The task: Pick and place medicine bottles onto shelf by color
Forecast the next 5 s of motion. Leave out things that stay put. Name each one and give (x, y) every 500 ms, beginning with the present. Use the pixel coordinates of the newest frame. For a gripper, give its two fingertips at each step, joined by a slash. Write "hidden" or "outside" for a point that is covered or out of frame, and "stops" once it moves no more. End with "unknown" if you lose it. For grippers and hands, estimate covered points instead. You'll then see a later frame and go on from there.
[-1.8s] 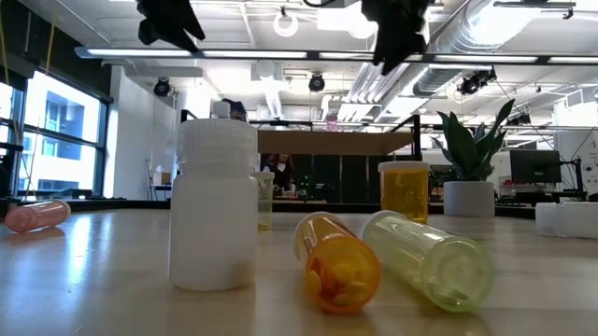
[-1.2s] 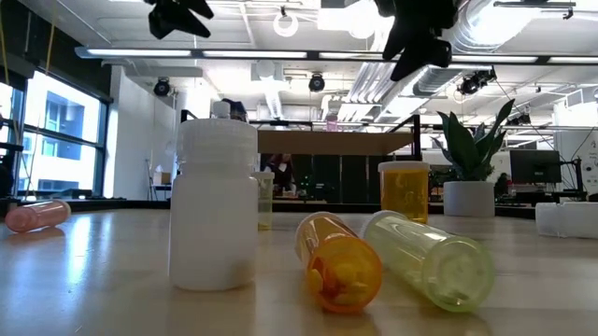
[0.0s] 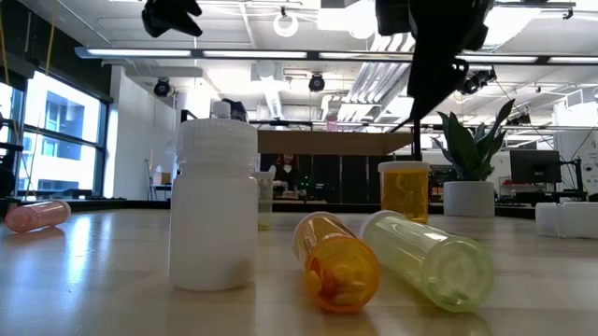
wide orange pill bottle with white cap: (404, 193) (404, 193) (404, 193) (403, 188) (368, 140) (333, 90) (331, 69) (343, 68) (360, 78) (359, 104) (361, 118)
robot's left gripper: (200, 34)/(200, 17) (200, 35)/(199, 18) (200, 35)/(199, 18) (200, 35)/(199, 18) (200, 36)/(199, 20) (200, 36)/(199, 20) (200, 36)/(199, 20) (200, 36)/(199, 20) (201, 38)/(201, 22) (202, 45)/(205, 32) (203, 50)/(207, 37)
robot's right gripper: (411, 102)/(414, 124) (402, 150)/(401, 163) (397, 188)/(399, 191) (396, 183)/(401, 188) (359, 123)/(368, 136) (321, 73)/(333, 87) (324, 57)/(334, 67) (335, 59)/(344, 65) (353, 74)/(362, 78) (351, 100)/(361, 104) (354, 119)/(364, 122)

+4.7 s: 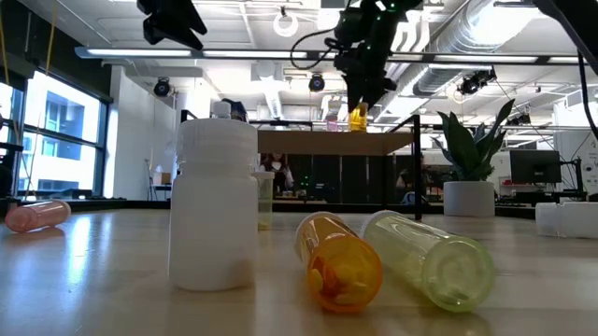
wide orange pill bottle with white cap: (358, 117) (365, 120) (371, 123) (375, 124) (373, 124) (370, 124) (367, 123) stops
robot's left gripper: (202, 48)/(205, 35) (204, 50)/(209, 38) (212, 44)/(219, 34) (220, 34)/(227, 24) (220, 34)/(227, 24) (217, 37)/(226, 26) (217, 38)/(226, 27) (213, 44)/(220, 31) (181, 60)/(183, 43) (154, 45)/(151, 20) outside
robot's right gripper: (350, 114)/(360, 117) (362, 121)/(372, 124) (366, 124)/(375, 126) (367, 124)/(377, 127) (364, 122)/(375, 126) (359, 121)/(368, 125) (359, 120)/(367, 125) (359, 119)/(370, 124) (349, 86)/(362, 92) (346, 70)/(360, 79) (336, 58)/(350, 70)

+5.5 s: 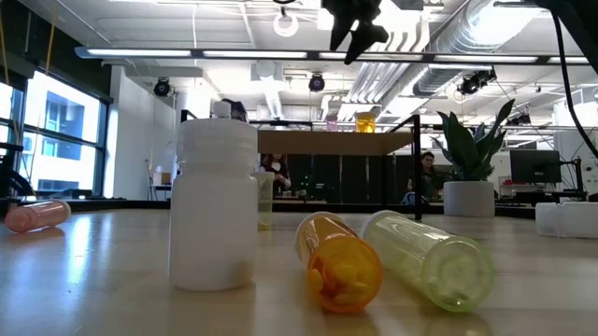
small amber pill bottle: hidden hidden hidden hidden hidden hidden hidden (93, 59) (175, 49) (218, 55) (234, 66)
robot's left gripper: outside outside outside outside outside outside outside (102, 52)/(103, 40) (178, 43)/(181, 37) (219, 47)/(223, 44) (231, 60)/(236, 58)

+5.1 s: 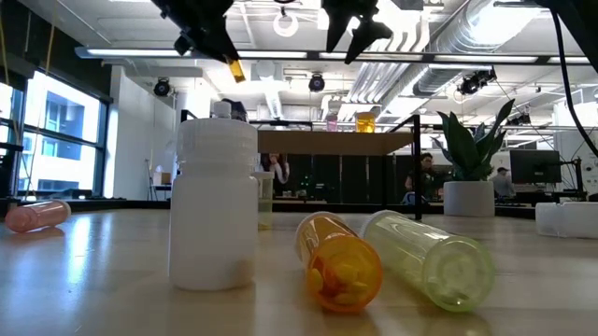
small amber pill bottle: (235, 68) (241, 89) (246, 111) (249, 123) stops
robot's left gripper: (233, 63)/(238, 60) (248, 85)/(253, 83) (256, 111)/(261, 110) (245, 119)/(249, 118) (245, 118)/(250, 117) (248, 89)/(257, 86) (233, 48)/(239, 40) (218, 62)/(224, 48) (202, 73)/(206, 54) stops
robot's right gripper: (329, 54)/(346, 64) (339, 66)/(356, 71) (348, 73)/(364, 77) (352, 76)/(367, 80) (351, 76)/(365, 79) (347, 55)/(359, 60) (346, 59)/(356, 69) (307, 52)/(314, 74) (286, 59)/(288, 86) (254, 90)/(259, 112) (250, 162)/(259, 172)

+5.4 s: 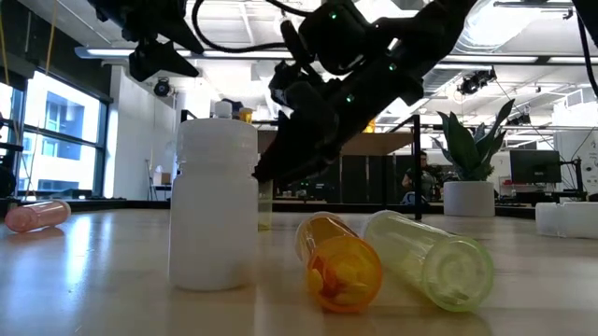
pale yellow-green pill bottle: (262, 201) (264, 167) (266, 133) (293, 92) (334, 99) (354, 118) (358, 121) stops
robot's left gripper: (198, 74)/(203, 54) (195, 79)/(200, 60) (195, 80)/(201, 63) (195, 83)/(204, 69) (195, 82)/(204, 72) (194, 82)/(204, 72) (194, 82)/(204, 72) (190, 87)/(198, 74) (178, 92)/(184, 75) (122, 105)/(134, 87) (72, 128)/(92, 116)
robot's right gripper: (252, 183)/(259, 189) (253, 184)/(256, 186) (252, 135)/(256, 141) (285, 62)/(289, 69) (331, 86)/(336, 89) (346, 110)/(350, 112) (350, 113)/(354, 116) (348, 113)/(357, 117) (347, 90)/(358, 96) (341, 62)/(353, 71) (347, 67)/(358, 75)

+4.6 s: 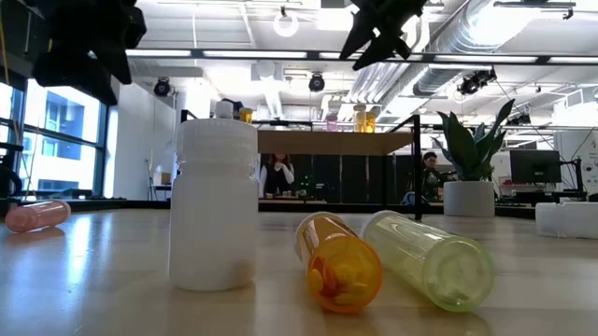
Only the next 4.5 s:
pink pill bottle: (38, 216) (38, 216) (38, 216) (40, 216) (49, 216) (60, 210) (101, 182) (205, 119) hidden hidden
robot's left gripper: (115, 105)/(128, 87) (61, 137)/(84, 127) (26, 181)/(63, 179) (12, 229)/(58, 228) (10, 239)/(48, 240) (16, 233)/(30, 234) (75, 208)/(80, 205) (220, 127)/(222, 116) (299, 32)/(299, 17) (315, 1)/outside
robot's right gripper: (340, 60)/(352, 70) (350, 69)/(360, 77) (355, 73)/(362, 79) (353, 72)/(359, 76) (350, 70)/(357, 75) (348, 66)/(356, 72) (340, 37)/(347, 54) outside outside outside

